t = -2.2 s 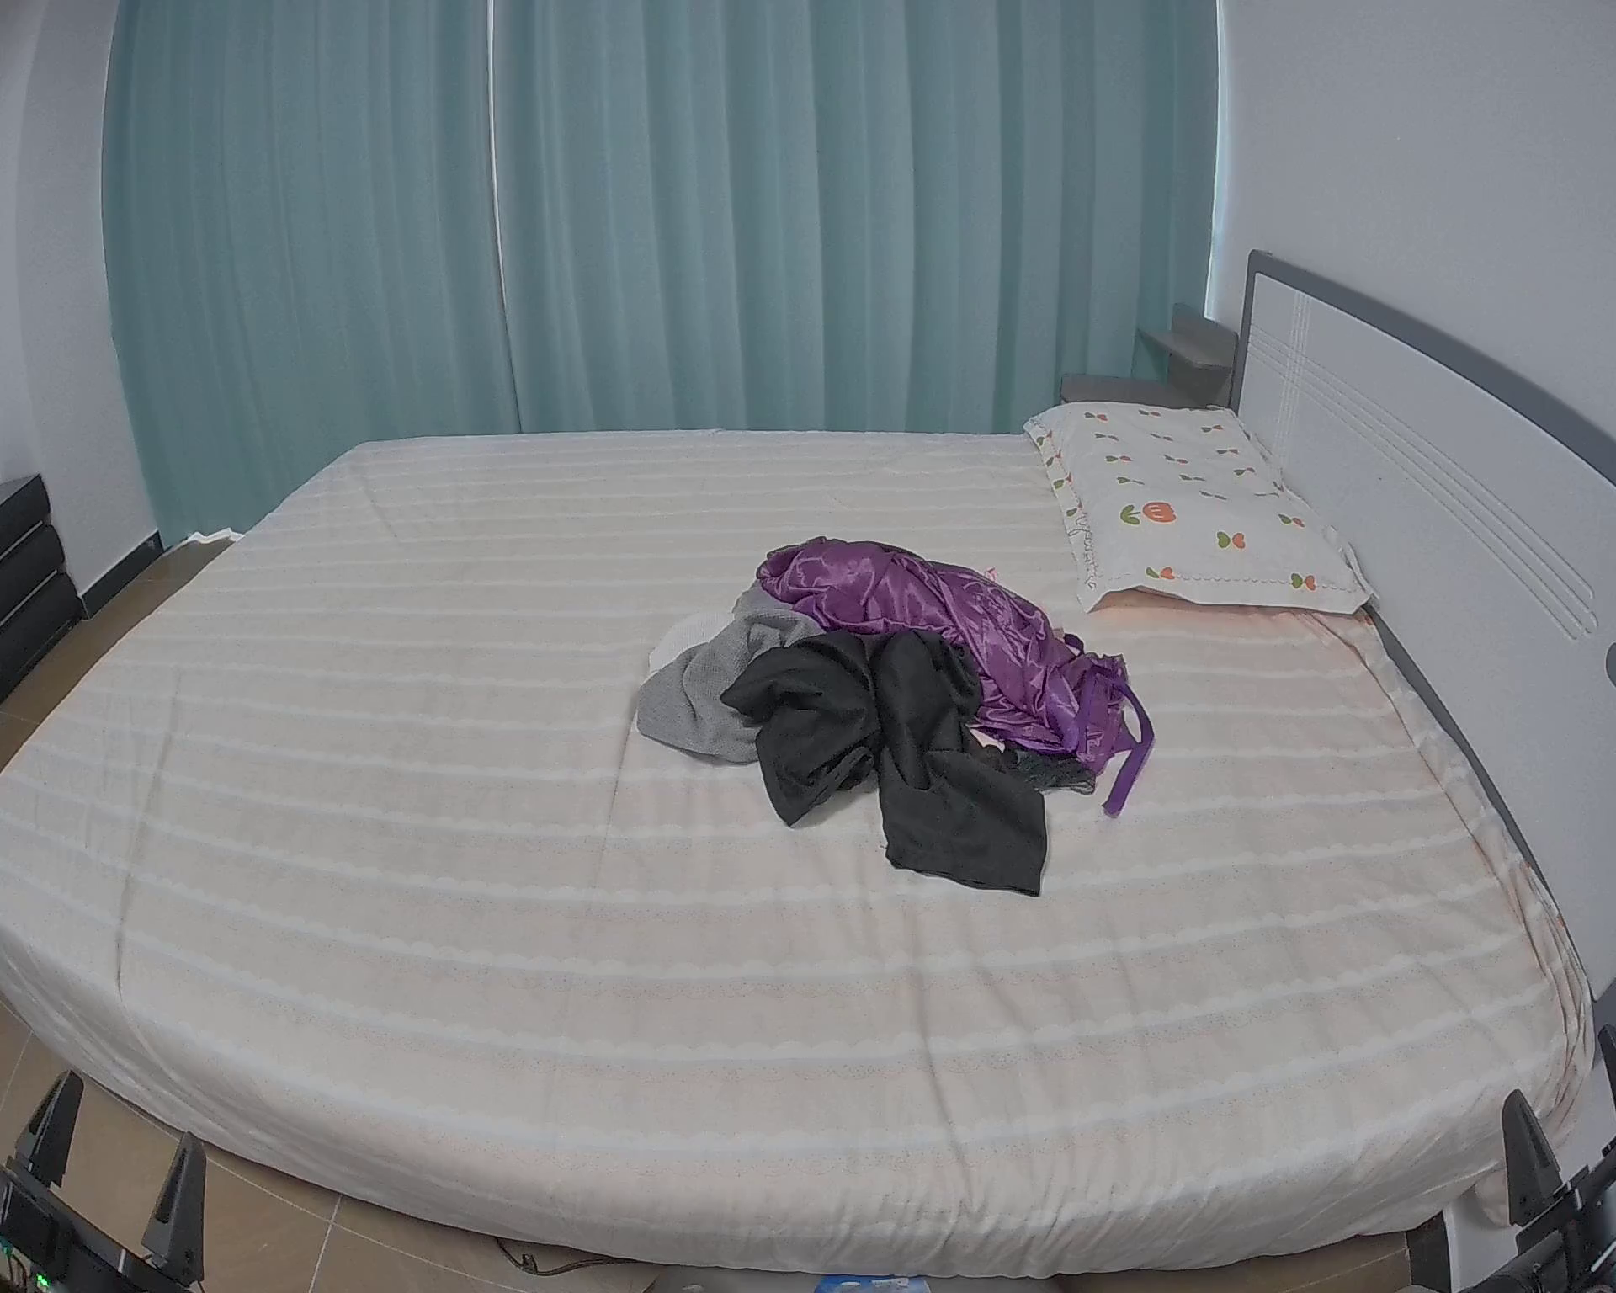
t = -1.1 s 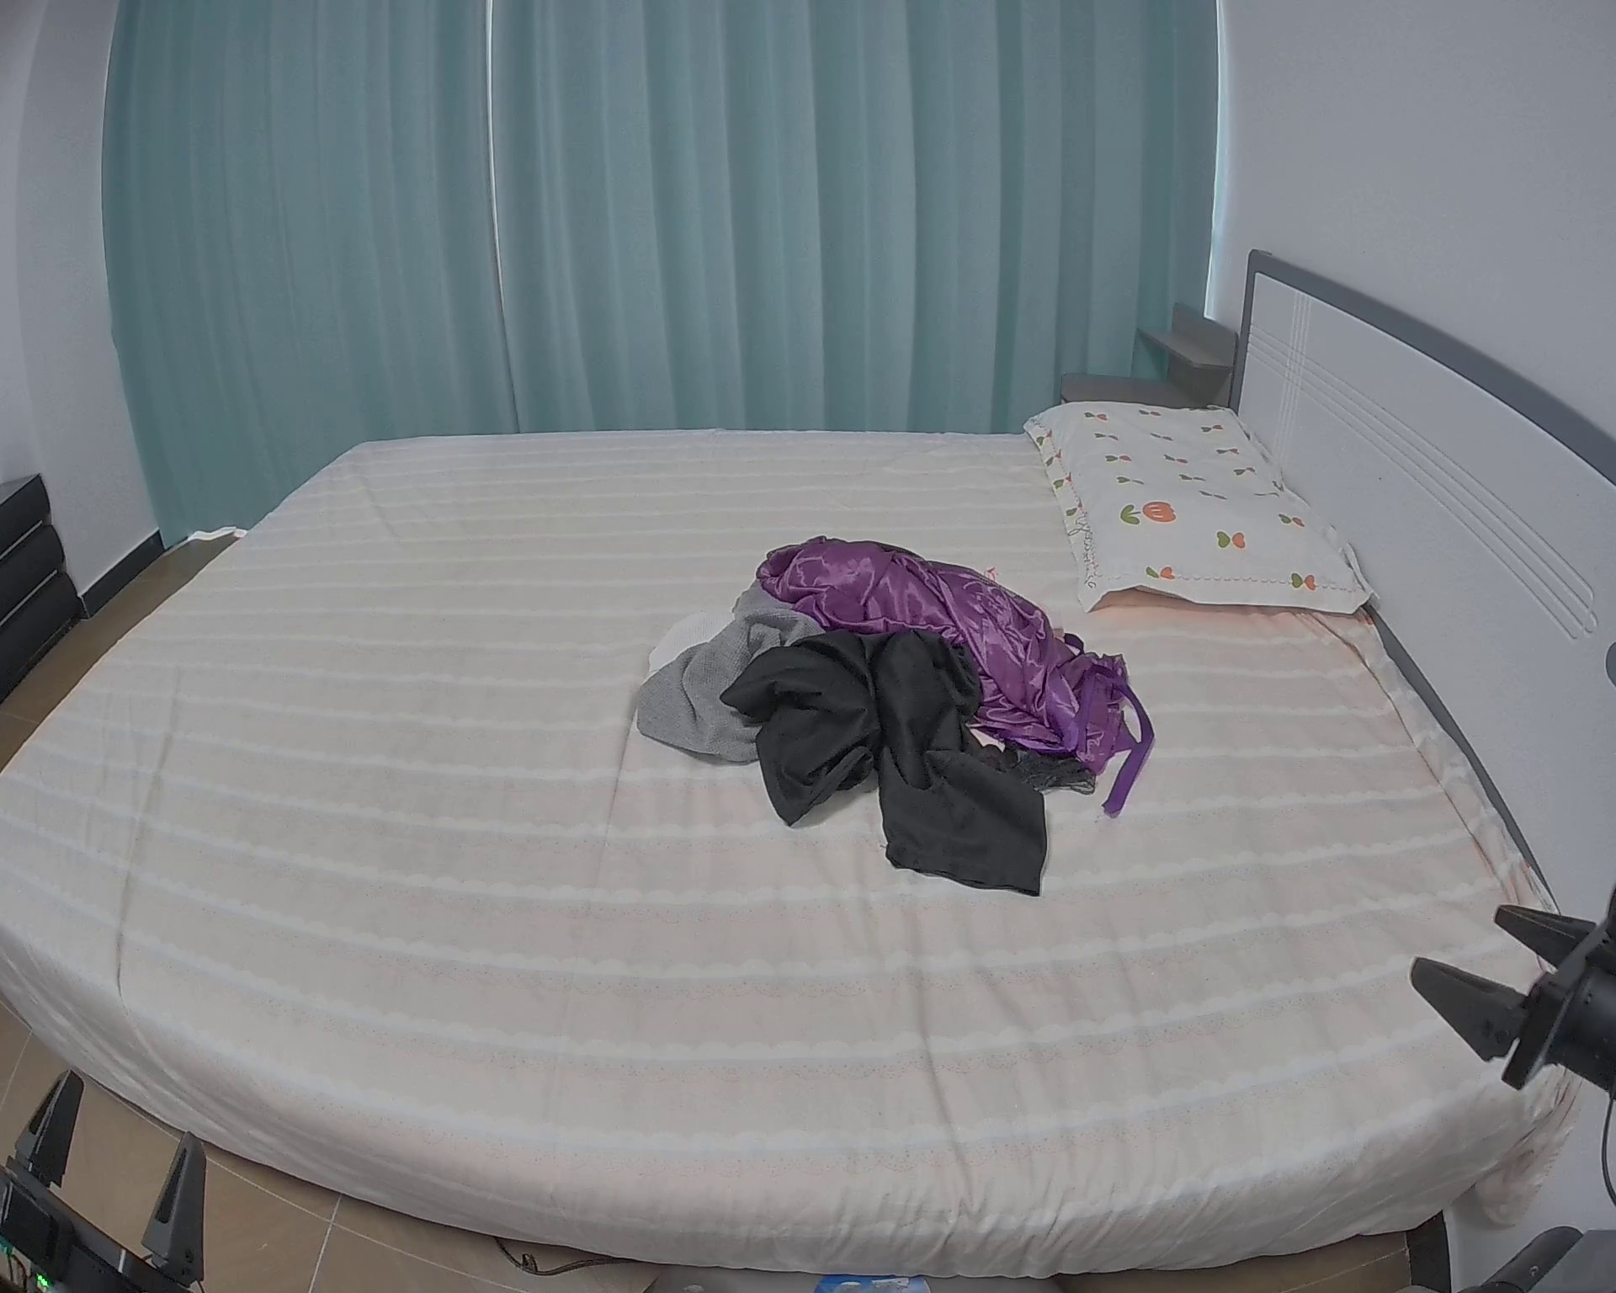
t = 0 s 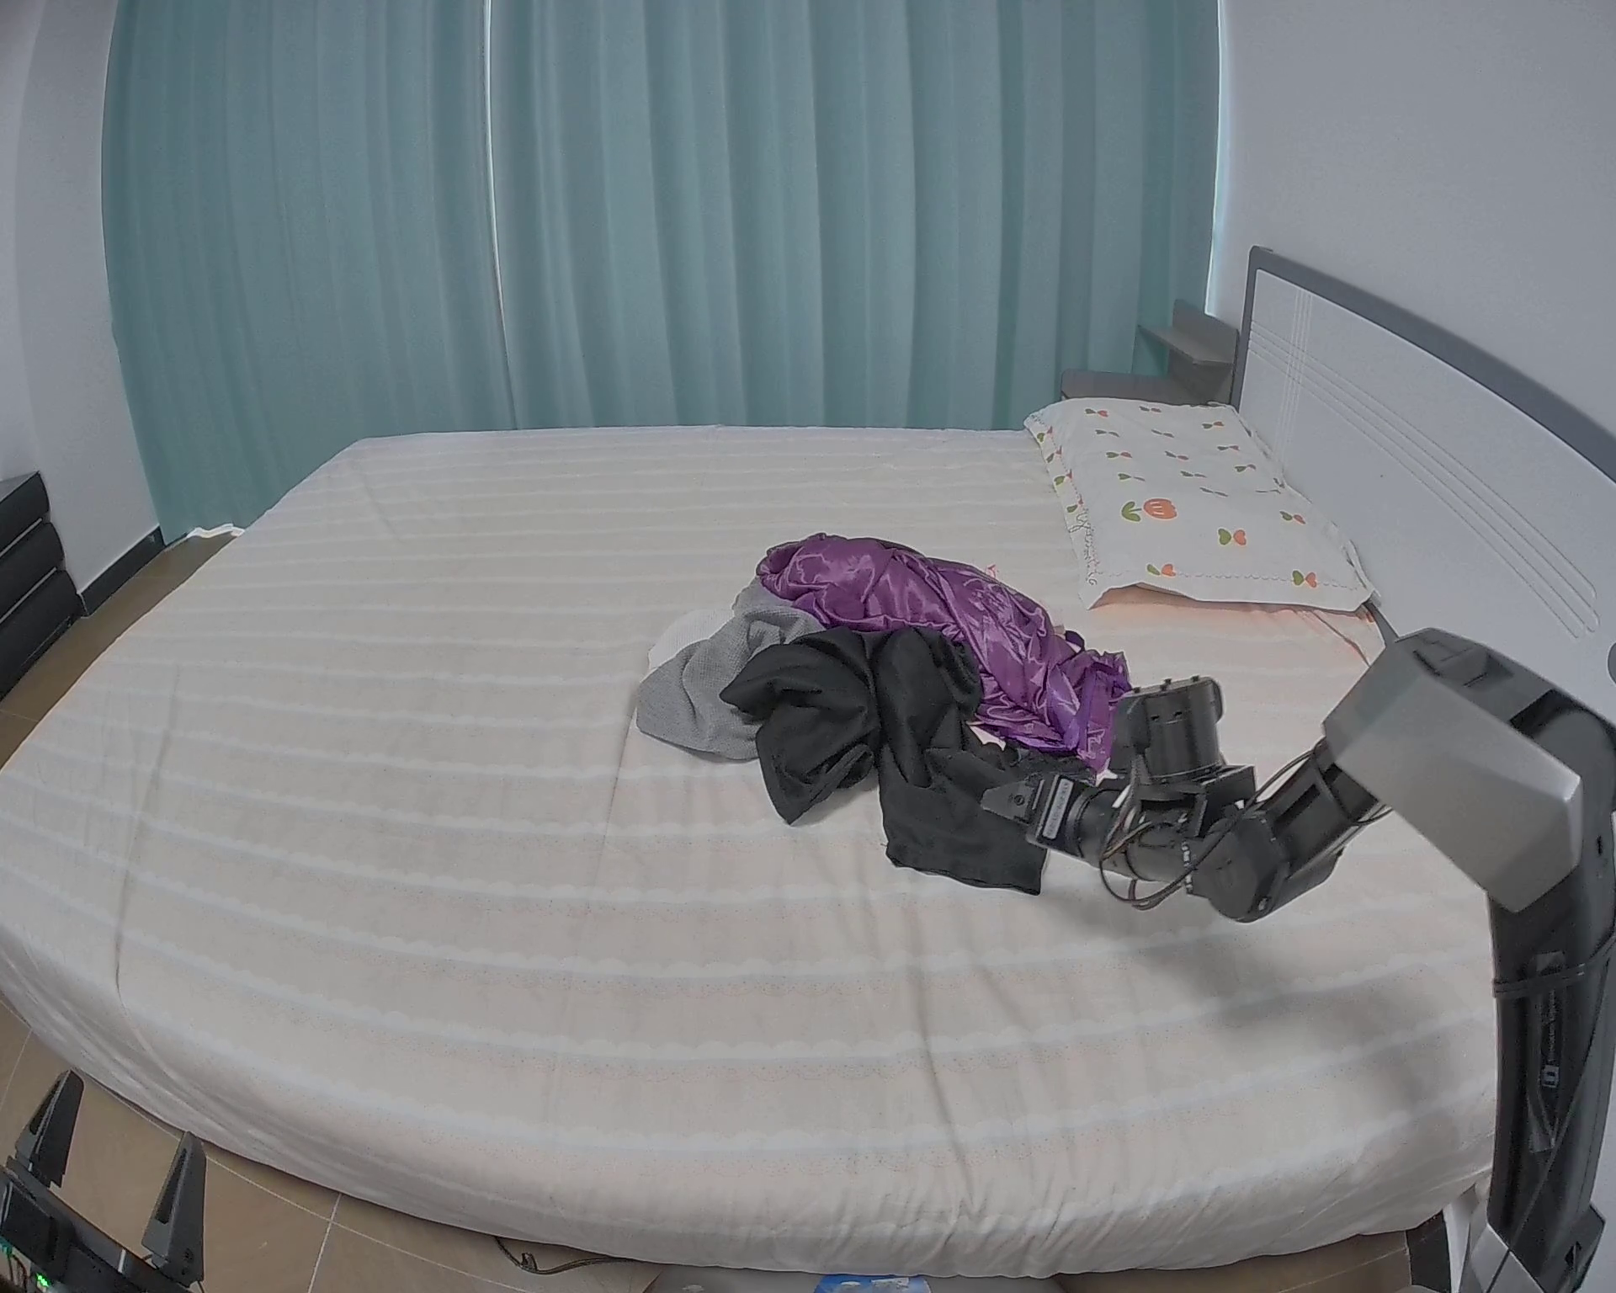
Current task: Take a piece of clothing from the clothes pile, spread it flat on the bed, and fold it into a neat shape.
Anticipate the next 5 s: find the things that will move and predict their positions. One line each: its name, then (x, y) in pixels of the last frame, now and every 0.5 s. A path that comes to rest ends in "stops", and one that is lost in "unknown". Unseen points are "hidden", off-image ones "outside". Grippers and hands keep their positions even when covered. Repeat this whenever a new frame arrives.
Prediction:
black T-shirt: (896, 745) (896, 745) (896, 745) (896, 747) (896, 757) (915, 782) (952, 842) (983, 869) (994, 859) (996, 849) (998, 844)
robot's left gripper: (117, 1137) (117, 1137) (117, 1137) (117, 1137) (117, 1137) (117, 1137) (118, 1138) (64, 1094) (222, 1088) (439, 1063) (620, 1021)
robot's right gripper: (1053, 822) (1035, 848) (1009, 836) (1005, 839) (1018, 865) (1042, 854) (1063, 701) (1151, 560) (1167, 525) (1165, 520) (1168, 512)

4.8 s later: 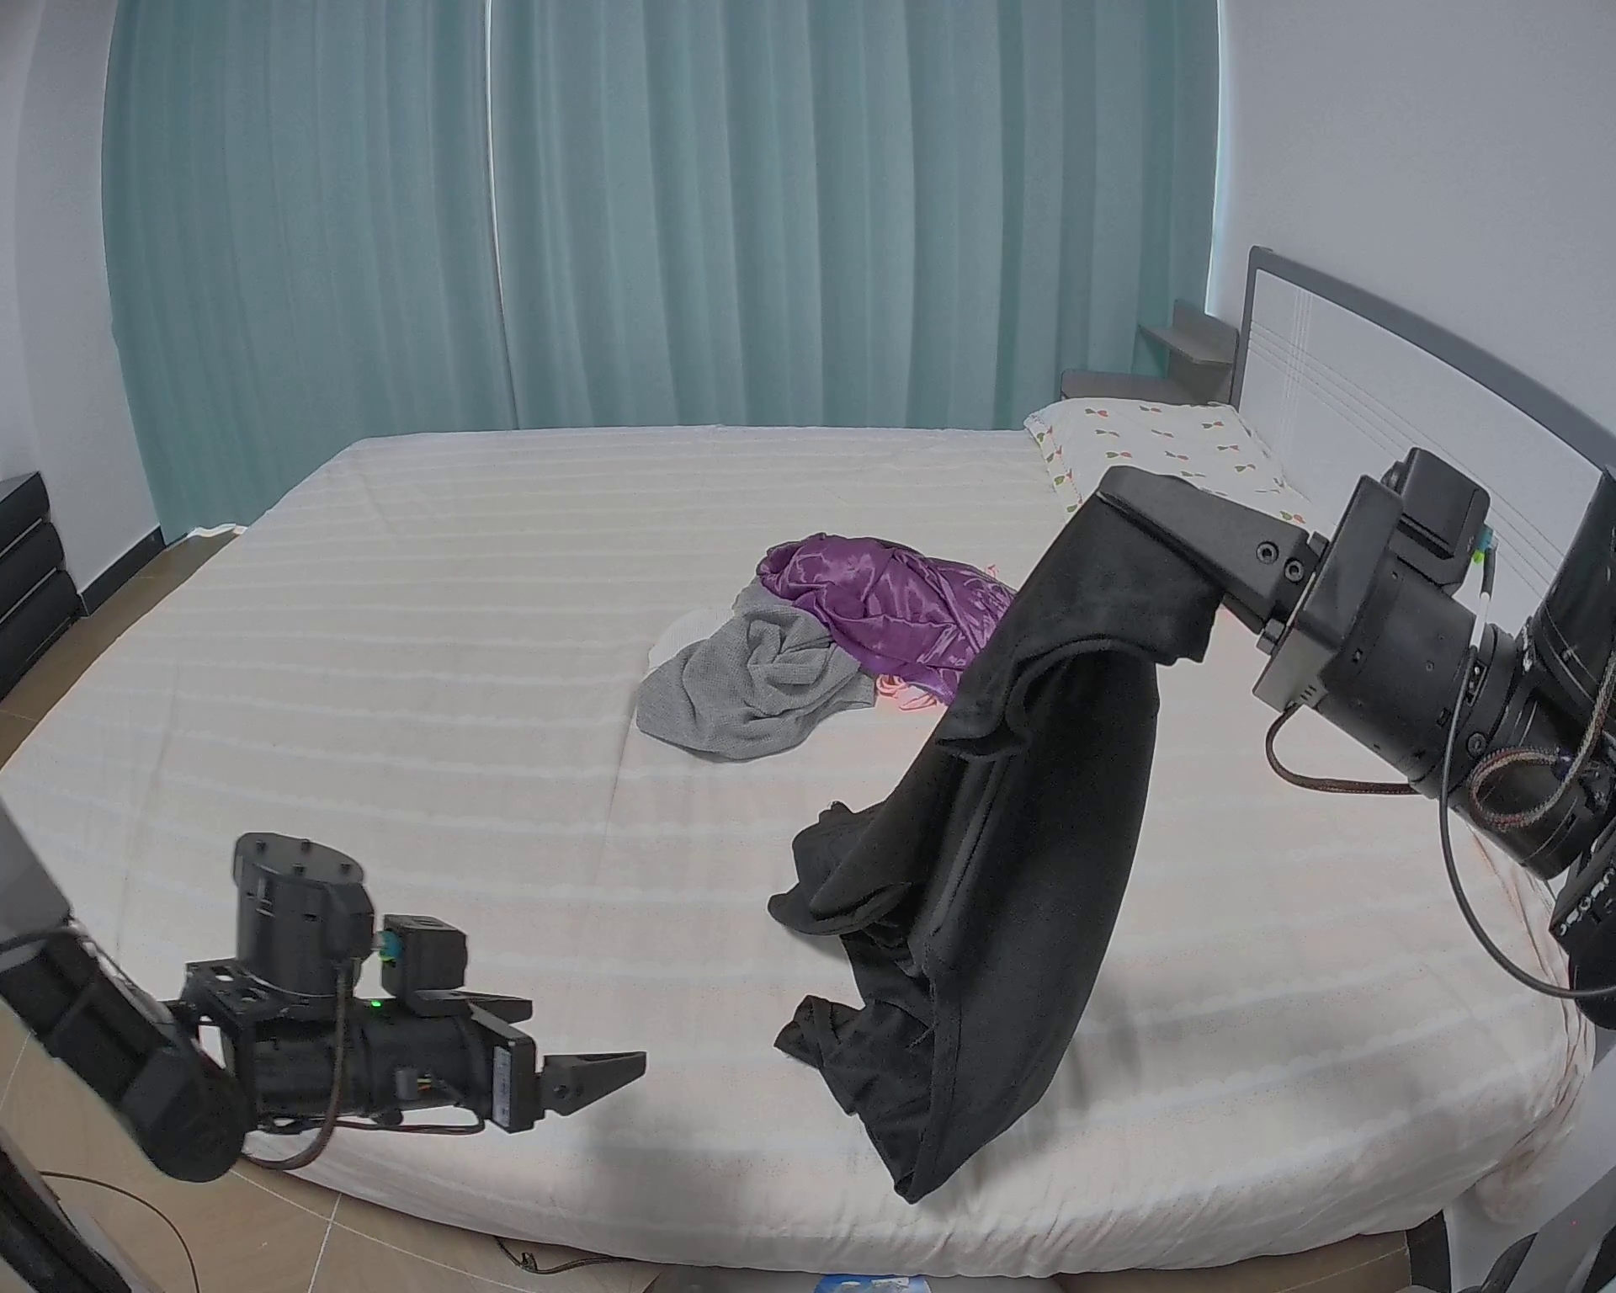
black T-shirt: (997, 846) (1000, 841) (1000, 841) (1002, 841) (992, 833) (932, 692) (905, 842) (895, 911) (896, 927) (891, 907) (919, 892)
robot's left gripper: (548, 1034) (702, 964) (788, 923) (776, 941) (671, 789) (534, 555) (543, 670) (609, 827) (606, 852) (604, 827) (599, 819)
robot's right gripper: (1166, 516) (1171, 506) (1171, 505) (1181, 508) (1189, 487) (1222, 285) (1145, 578) (1102, 748) (1105, 783) (1105, 783) (1112, 760)

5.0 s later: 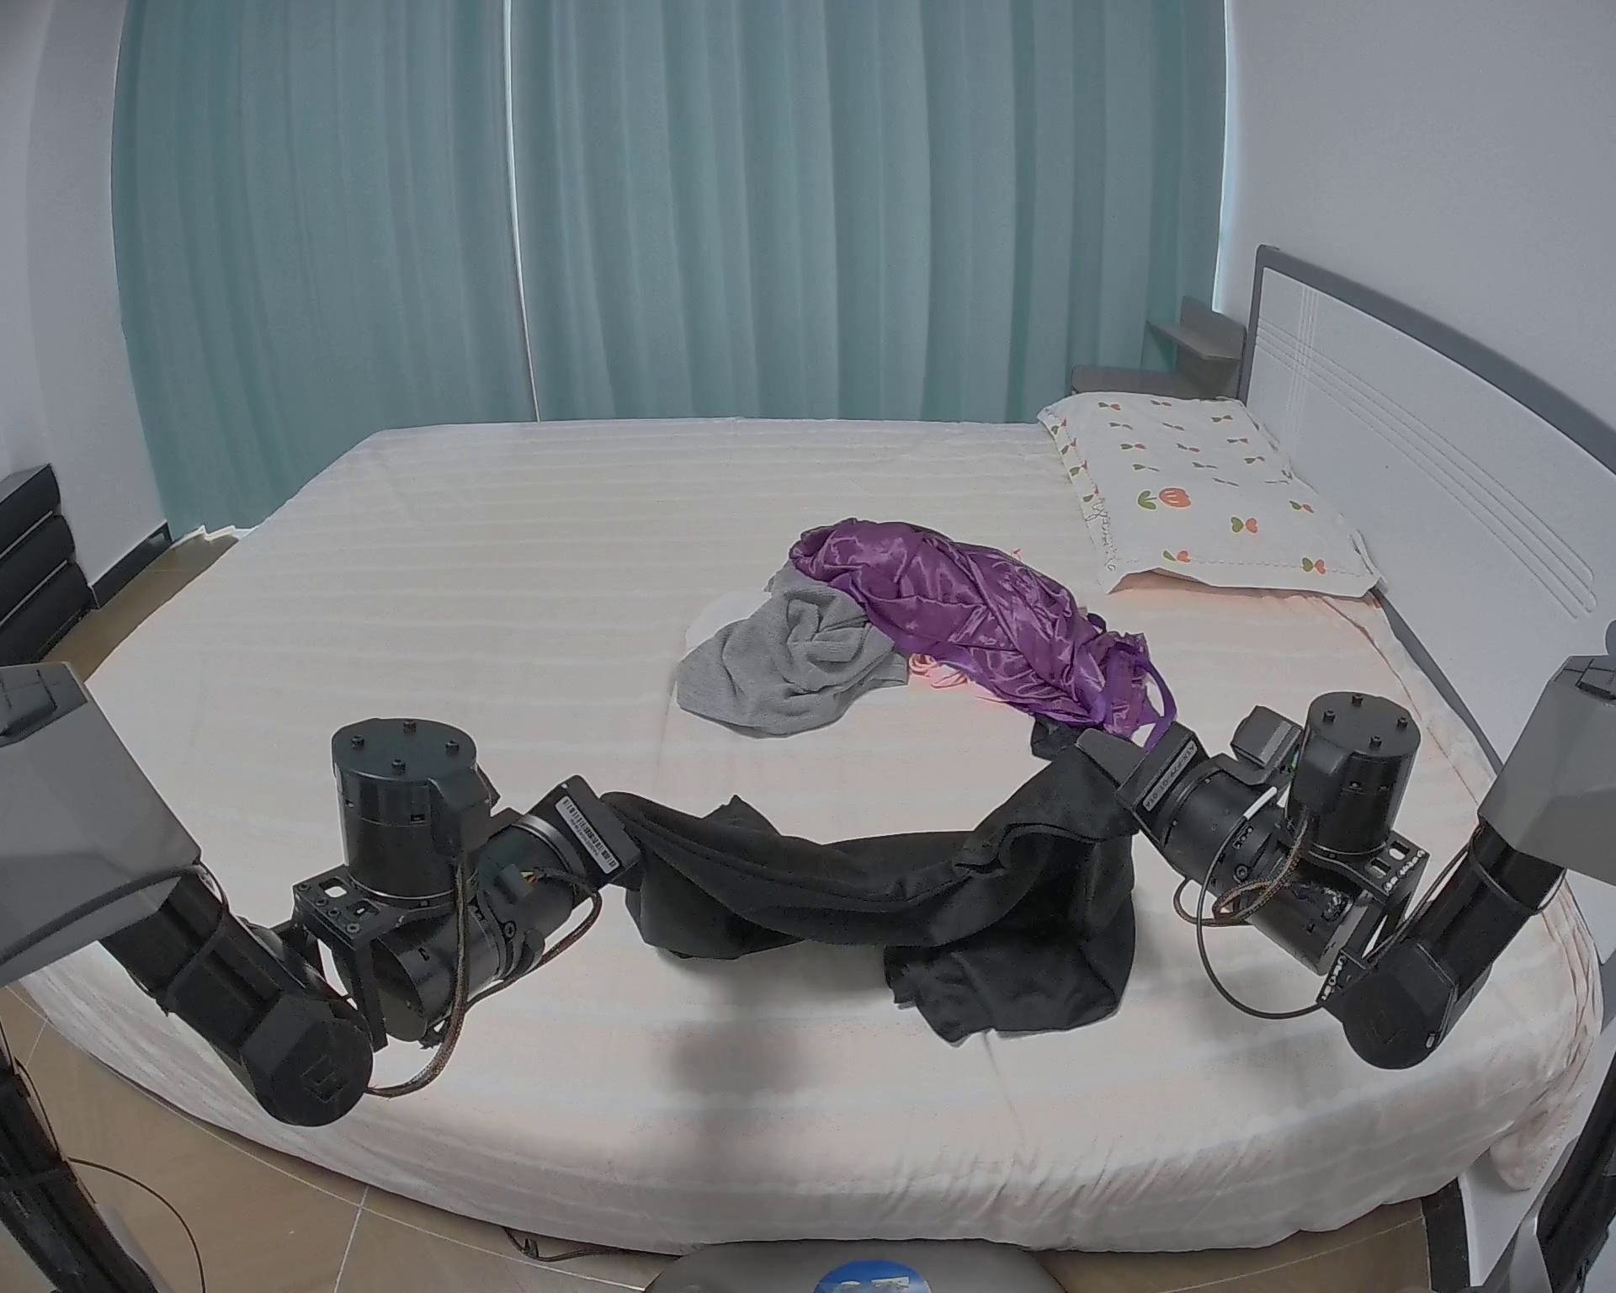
black T-shirt: (919, 892) (970, 884) (1005, 879) (1005, 879) (997, 883) (989, 887) (986, 898) (981, 898) (958, 845) (875, 728) (889, 768)
robot's left gripper: (599, 819) (589, 804) (583, 798) (580, 796) (578, 792) (573, 790) (559, 793) (541, 820) (459, 739) (391, 455) (520, 498)
robot's right gripper: (1112, 760) (1122, 738) (1123, 740) (1124, 741) (1124, 741) (1123, 741) (1144, 758) (1202, 787) (1330, 657) (1384, 380) (1276, 399)

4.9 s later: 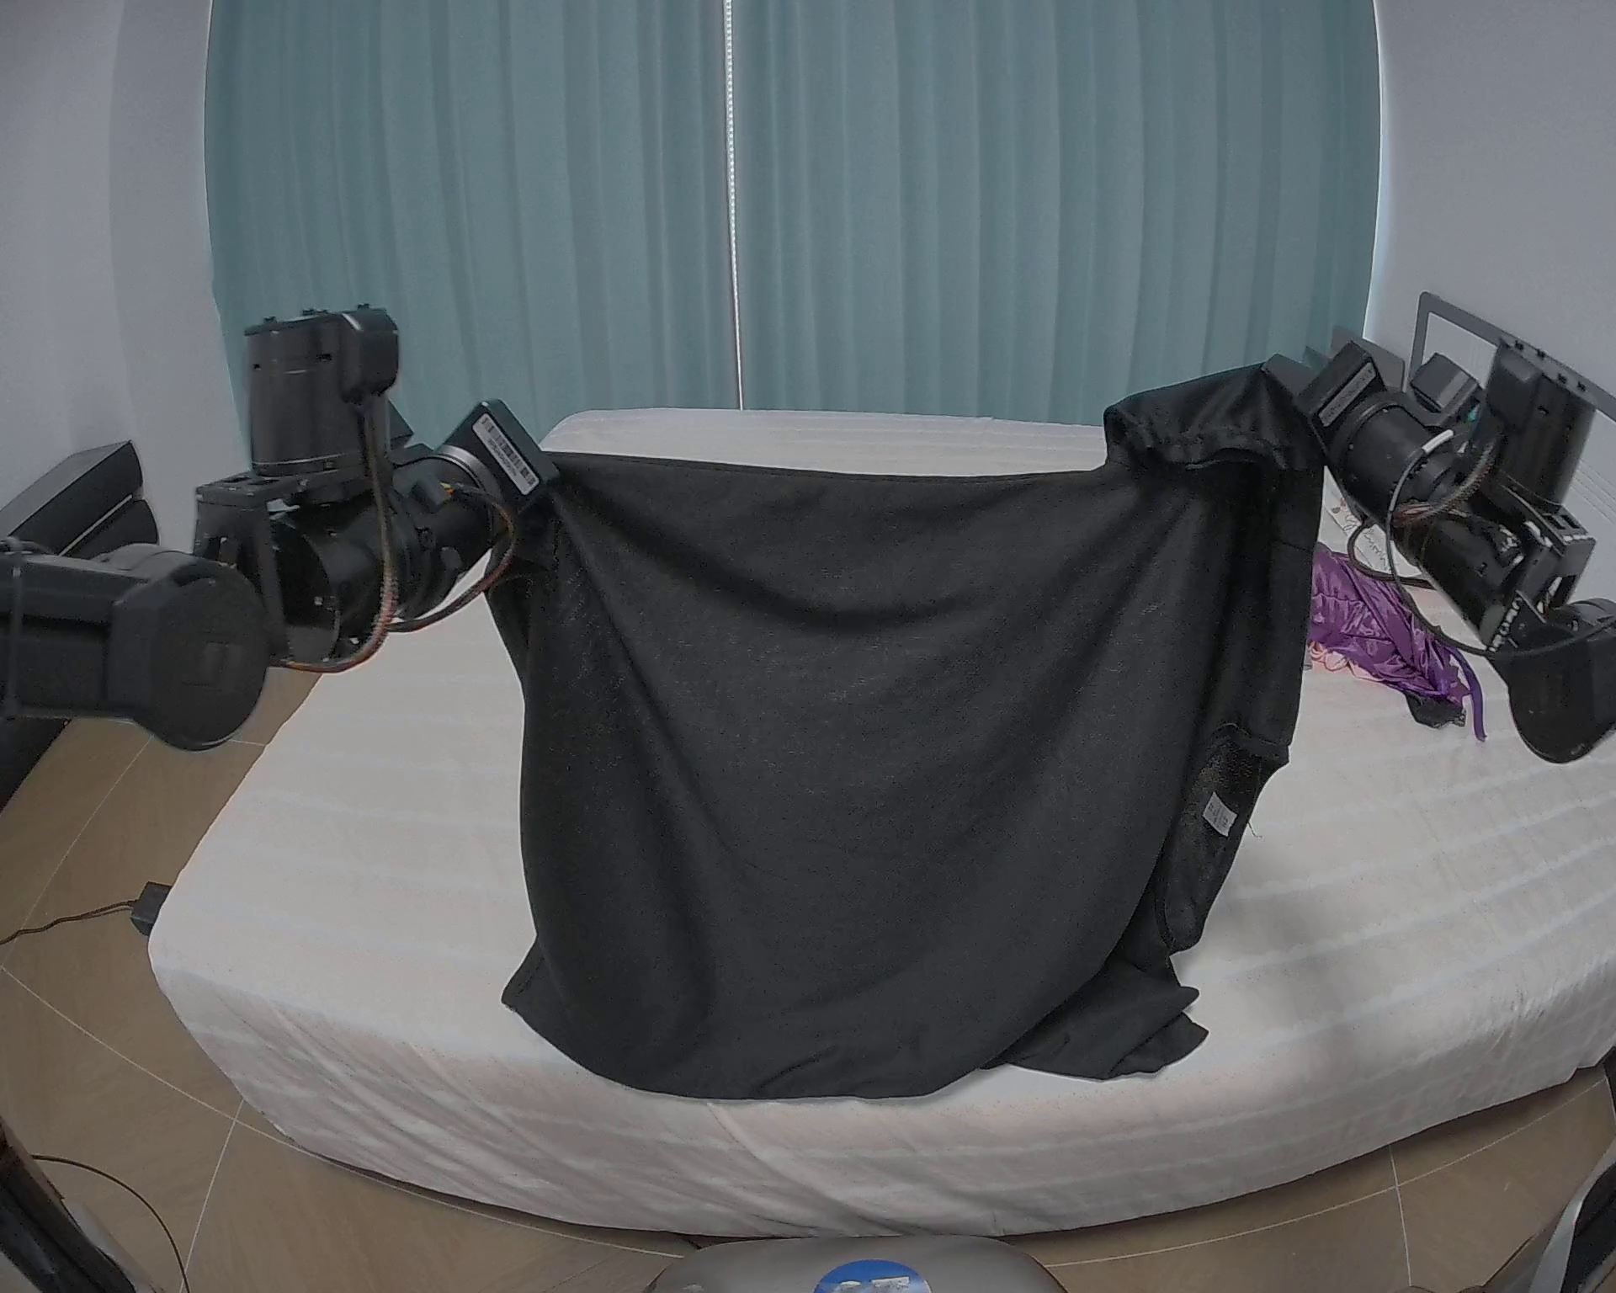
black T-shirt: (891, 750) (881, 837) (870, 925) (866, 970) (866, 977) (866, 977) (866, 976) (865, 947) (860, 927) (820, 933) (811, 938)
robot's left gripper: (506, 483) (566, 600) (619, 672) (583, 722) (555, 789) (523, 852) (493, 938) (492, 958) (498, 946) (486, 944) (458, 1010)
robot's right gripper: (1297, 391) (1189, 496) (1135, 613) (1151, 654) (1153, 752) (1177, 826) (1214, 946) (1206, 989) stops

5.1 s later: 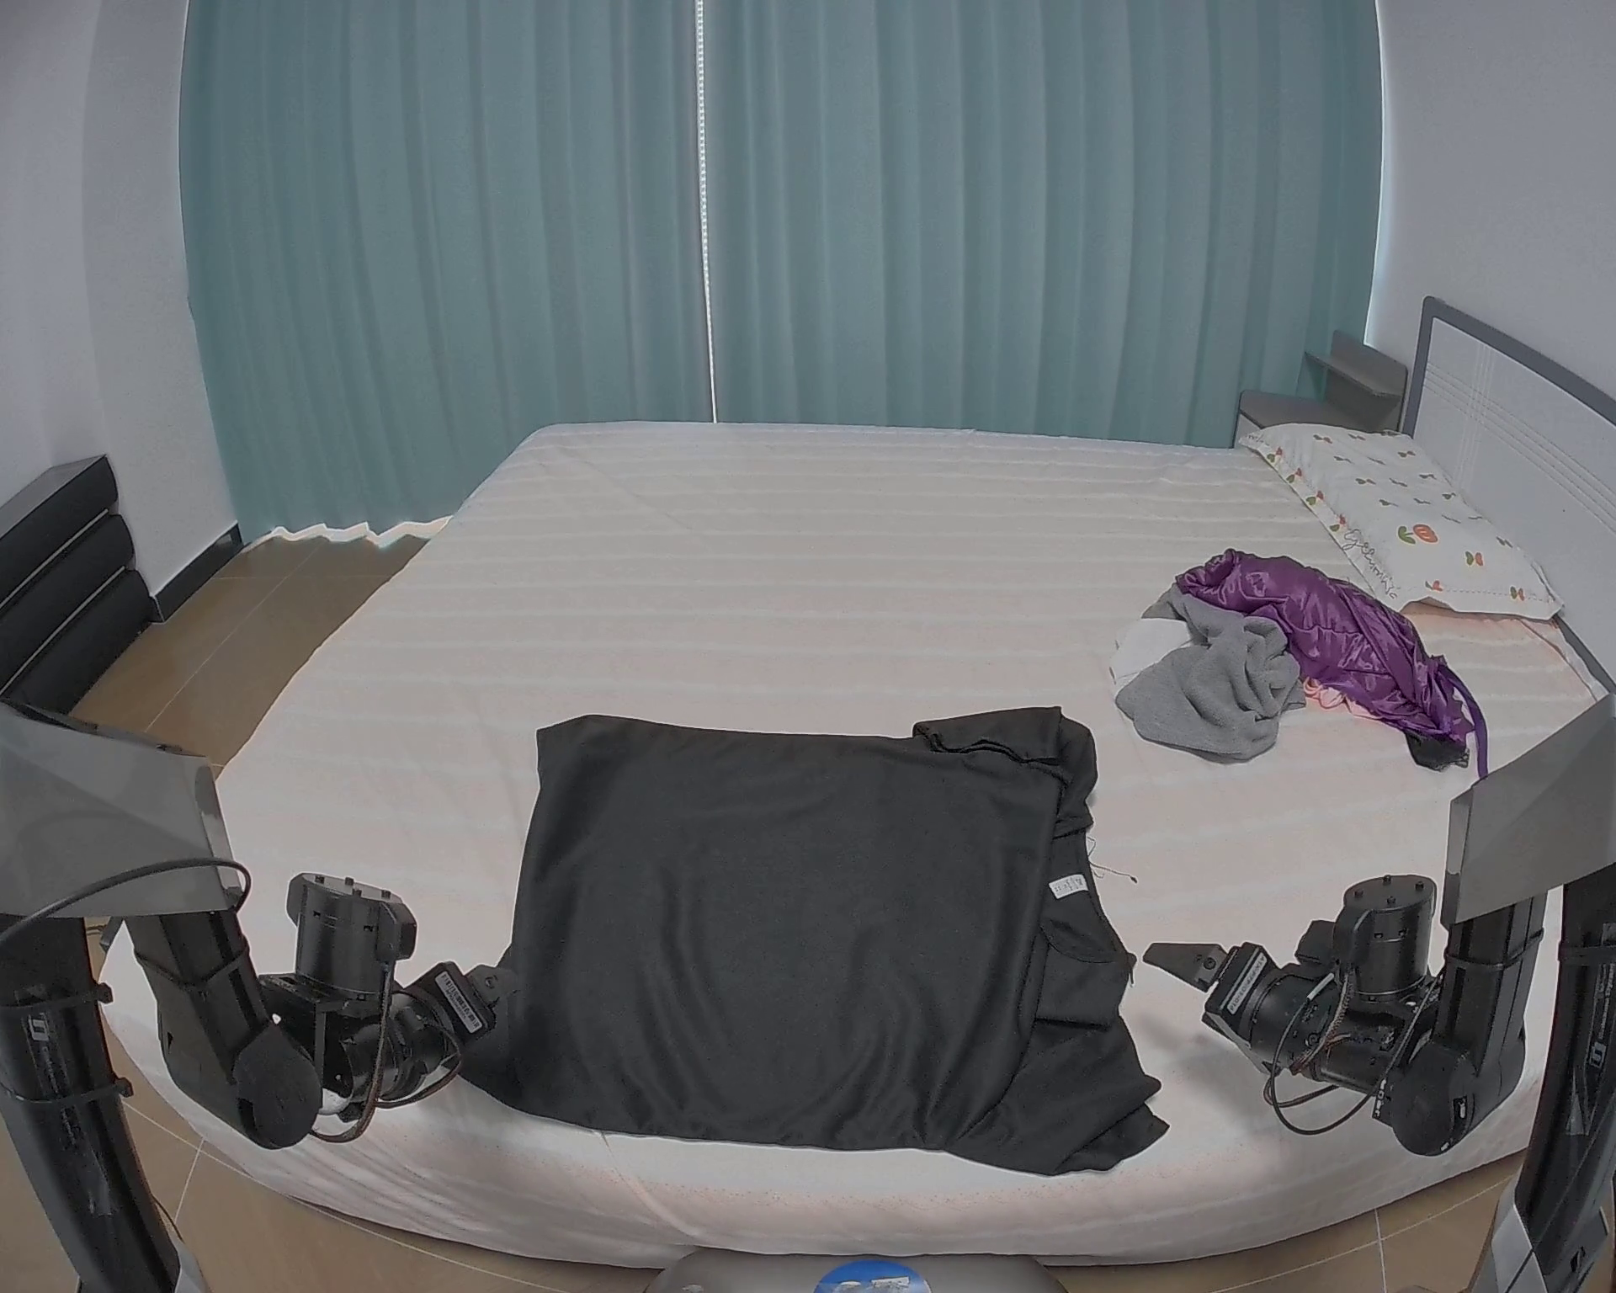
robot's left gripper: (454, 1014) (447, 1038) (438, 1047) (447, 1048) (434, 1047) (399, 1074) (387, 1077) (390, 1067) stops
robot's right gripper: (1201, 993) (1201, 994) (1201, 995) (1200, 996) (1197, 1003) (1190, 1030) (1132, 996) (1099, 909) (1088, 799) (1104, 829) (1143, 969)

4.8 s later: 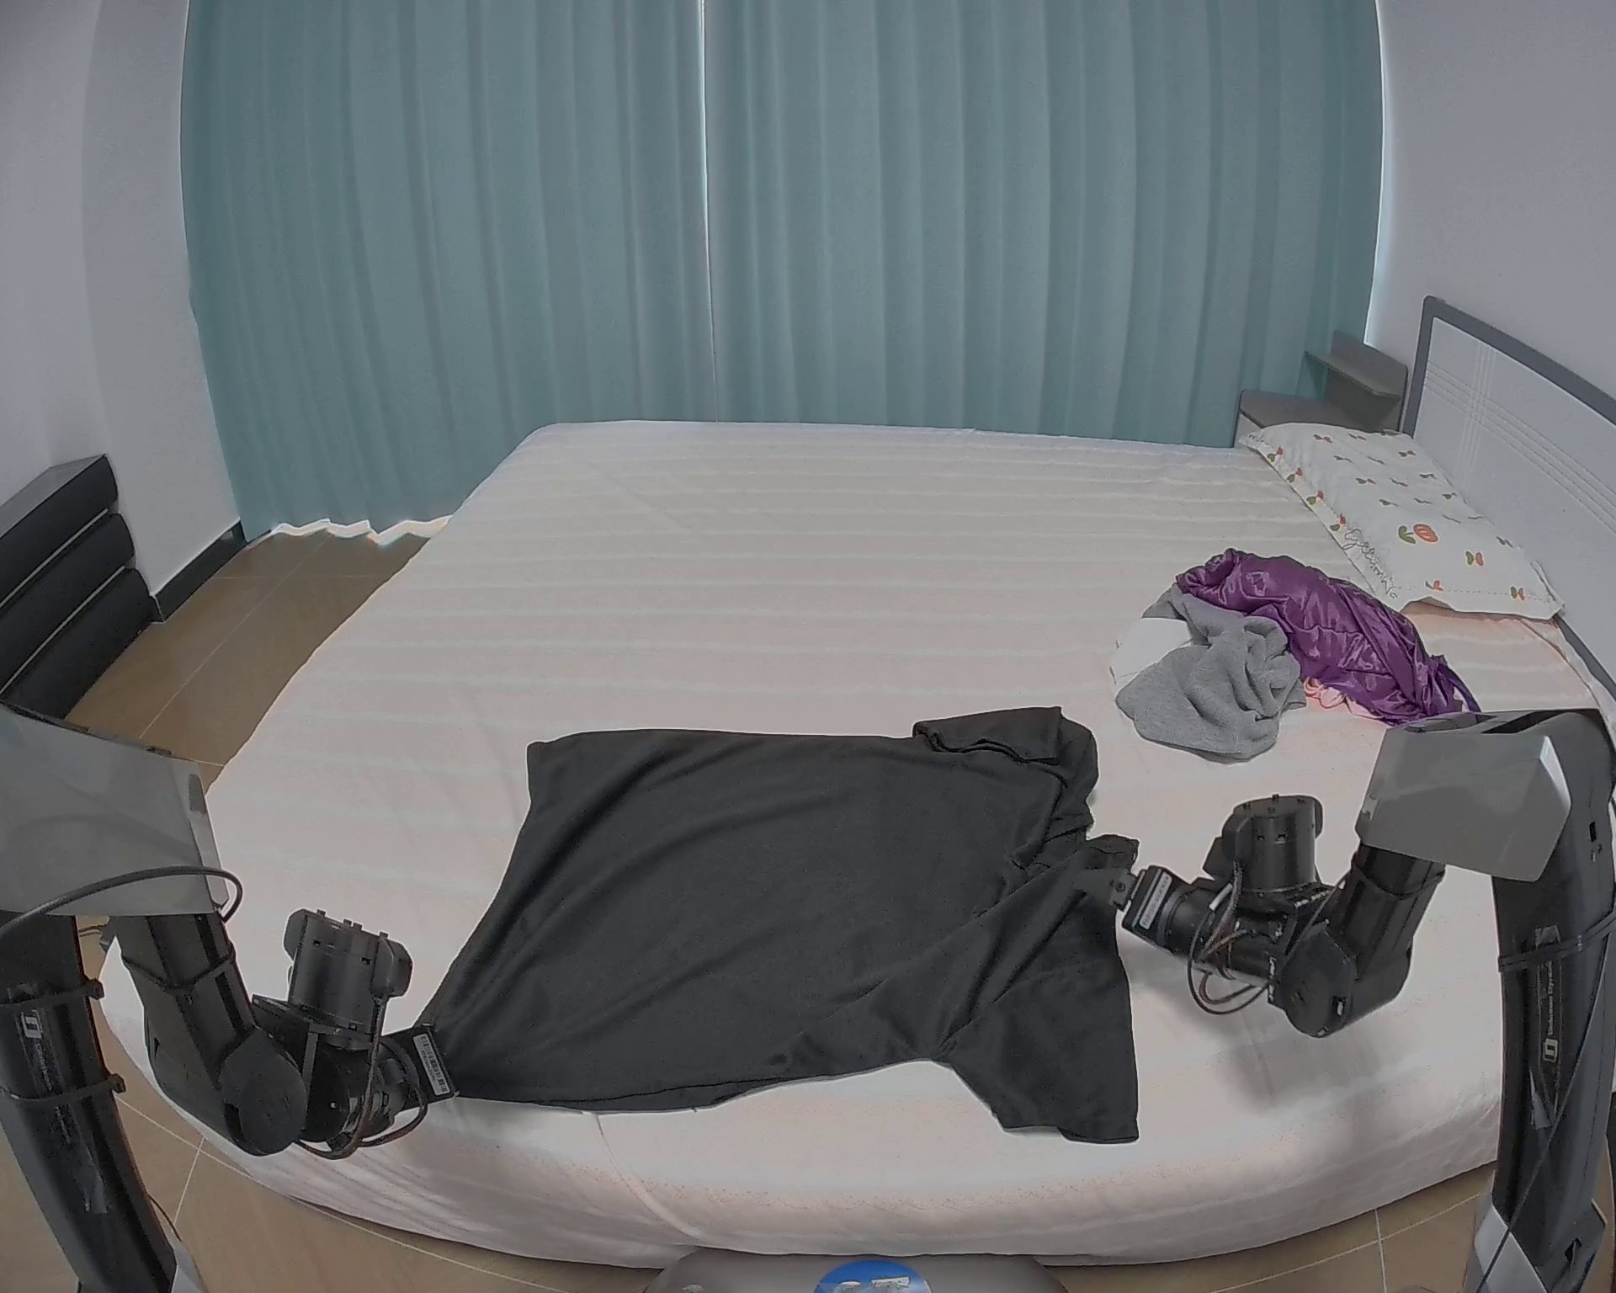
black T-shirt: (788, 919) (788, 919) (789, 920) (798, 929) (806, 953) (813, 969) (816, 975) (817, 975) (821, 976) (823, 977) (840, 977)
robot's left gripper: (400, 1069) (403, 1071) (402, 1070) (400, 1077) (396, 1115) (396, 1138) (409, 1130) (403, 1092) (403, 1088) (406, 1066) (411, 1040)
robot's right gripper: (1134, 906) (1123, 1044) (1115, 1058) (1166, 1070) (1220, 1100) (1232, 1149) (1208, 1105) (1189, 1059) (1224, 1088) (1237, 1069) (1232, 1061)

